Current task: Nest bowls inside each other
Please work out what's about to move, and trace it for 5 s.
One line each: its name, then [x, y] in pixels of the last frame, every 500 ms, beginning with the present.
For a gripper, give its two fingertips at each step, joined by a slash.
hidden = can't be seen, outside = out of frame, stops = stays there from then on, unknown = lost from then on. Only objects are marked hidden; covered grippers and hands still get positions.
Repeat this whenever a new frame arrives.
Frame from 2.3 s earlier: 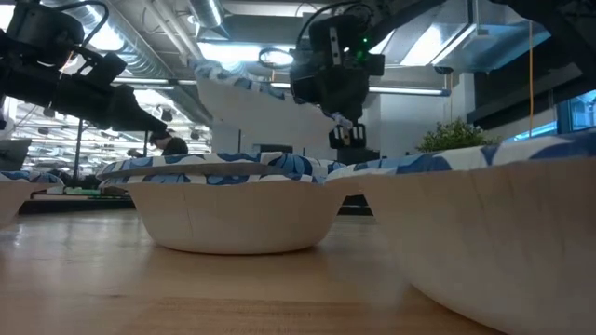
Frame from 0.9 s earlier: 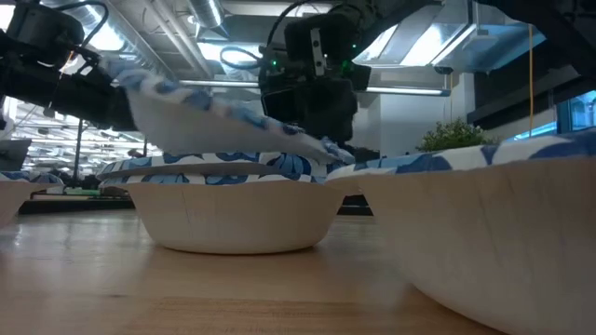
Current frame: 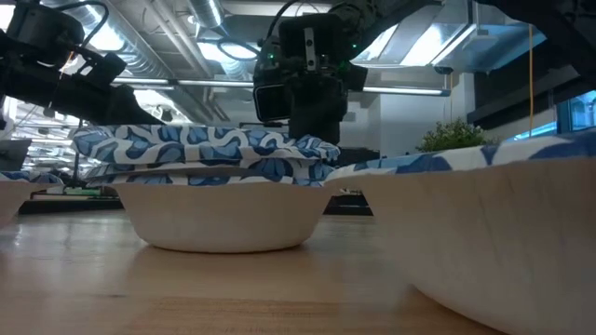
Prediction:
blue-patterned paper bowl: [209, 171] [214, 178] [217, 182] stops
robot's right gripper: [294, 133]/[295, 142] [293, 126]/[294, 136] [289, 135]/[290, 144] [280, 145]/[284, 176] [245, 85]/[244, 109] [284, 41]/[282, 59] [361, 37]/[356, 58] [444, 47]/[425, 79] [498, 7]/[457, 47] [481, 60]/[450, 88] [583, 5]/[530, 63]

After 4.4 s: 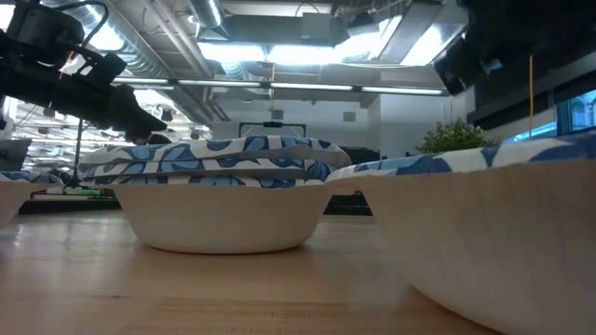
robot's right gripper: [467, 33]/[436, 62] [581, 10]/[529, 66] [581, 5]/[532, 63] [560, 63]/[528, 110] outside outside outside outside outside outside outside

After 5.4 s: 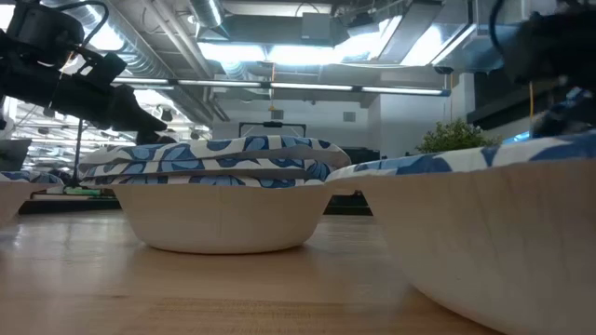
blue-patterned paper bowl: [221, 212] [221, 212] [221, 212] [221, 212] [221, 212] [237, 214] stops
blue-patterned paper bowl: [219, 199] [219, 199] [219, 199] [219, 199] [219, 199] [234, 198] stops
blue-patterned paper bowl: [216, 182] [216, 182] [216, 182] [216, 182] [216, 182] [232, 181] stops
blue-patterned paper bowl: hidden hidden [386, 114] [299, 92] [240, 83] [236, 128] [234, 167] stops
robot's right gripper: outside [506, 119]/[506, 120] [418, 98]/[417, 99] [317, 84]/[317, 84] [257, 55]/[256, 55] [264, 110]/[264, 113] [257, 94]/[252, 117] [310, 84]/[298, 102] [354, 82]/[342, 100] [456, 84]/[432, 116] [498, 166]/[472, 183]

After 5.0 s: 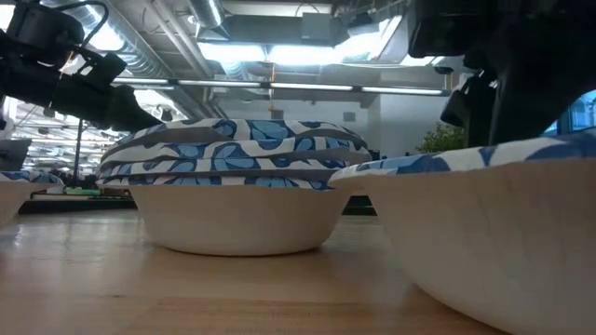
blue-patterned paper bowl: [237, 214] [237, 214] [237, 214] [237, 214] [237, 214] [237, 214] [237, 214] [239, 214] [237, 215] [226, 215] [219, 215]
blue-patterned paper bowl: [235, 199] [235, 199] [235, 199] [235, 199] [235, 199] [235, 199] [235, 199] [237, 200] [235, 201] [223, 200] [216, 200]
blue-patterned paper bowl: [233, 183] [233, 183] [233, 183] [233, 183] [233, 183] [233, 183] [233, 183] [235, 184] [235, 184] [222, 182] [215, 181]
blue-patterned paper bowl: [234, 167] [234, 167] [234, 167] [234, 167] [234, 167] [234, 167] [234, 167] [236, 167] [235, 166] [222, 164] [215, 162]
blue-patterned paper bowl: [522, 233] [522, 233] [521, 230] [516, 225] [520, 205] [449, 123] [334, 66] [259, 103] [236, 130] [224, 141] [217, 147]
robot's right gripper: [498, 166]/[472, 183] [501, 182]/[474, 195] [514, 212]/[486, 220] [483, 213]/[482, 213] [498, 195]/[497, 195] [425, 87]/[425, 87] [330, 68]/[330, 68] [285, 98]/[285, 98] [258, 112]/[258, 117] [258, 106]/[258, 123] [295, 94]/[291, 109]

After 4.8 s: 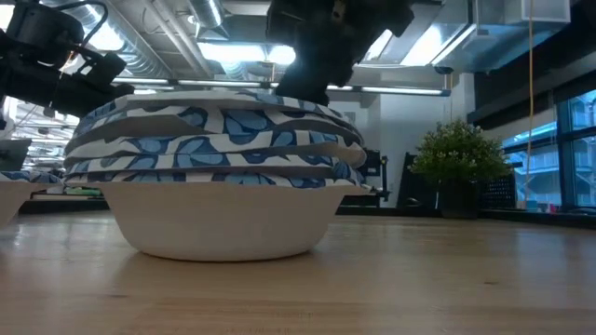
robot's left gripper: [162, 127]/[164, 127] [163, 125]/[166, 123] [164, 124]/[166, 123] [169, 120]/[170, 117] [142, 120]/[140, 114] [108, 136]/[106, 122] [37, 148]/[27, 123] outside outside outside outside
robot's right gripper: [272, 105]/[269, 121] [344, 84]/[340, 95] [405, 74]/[400, 84] [418, 93]/[413, 105] [414, 88]/[409, 100] [407, 78]/[403, 92] [403, 71]/[400, 86] [399, 62]/[396, 78] stops

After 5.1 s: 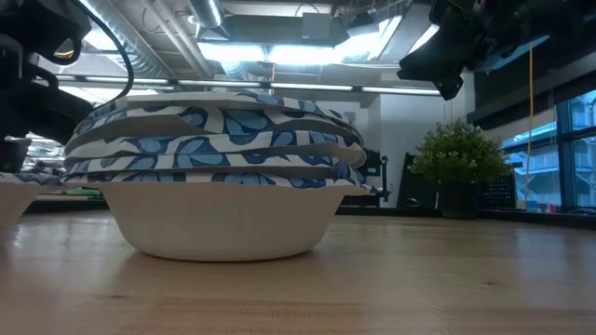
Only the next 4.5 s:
blue-patterned paper bowl: [219, 215] [224, 215] [229, 215] [234, 215] [234, 215] [234, 215] [234, 215] [235, 215] [241, 216] [249, 217]
blue-patterned paper bowl: [216, 200] [221, 200] [227, 200] [232, 200] [232, 200] [232, 200] [232, 200] [233, 200] [239, 200] [246, 199]
blue-patterned paper bowl: [215, 181] [220, 182] [226, 182] [231, 182] [231, 182] [231, 182] [231, 182] [232, 182] [238, 181] [245, 179]
blue-patterned paper bowl: [215, 162] [220, 162] [226, 163] [231, 163] [231, 163] [231, 163] [231, 163] [232, 163] [237, 161] [244, 157]
blue-patterned paper bowl: [217, 147] [222, 148] [227, 148] [232, 149] [232, 149] [232, 149] [232, 150] [233, 152] [238, 149] [244, 145]
blue-patterned paper bowl: [12, 202] [42, 148] [71, 93] [101, 39] [140, 61] [179, 82] [207, 108] [218, 132] [230, 135] [240, 132]
robot's left gripper: outside outside outside [105, 91]/[105, 91] [161, 91]/[161, 91] [192, 114]/[192, 114] [191, 145]/[192, 137] [206, 145]/[209, 127] [206, 178]/[210, 162] [240, 141]/[241, 122]
robot's right gripper: [399, 67]/[397, 75] [399, 68]/[397, 76] [401, 72]/[399, 79] [405, 80]/[403, 88] [406, 81]/[403, 88] [407, 83]/[404, 90] [407, 83]/[404, 90] [409, 88]/[407, 94] [411, 89]/[408, 96] [413, 93]/[410, 99]

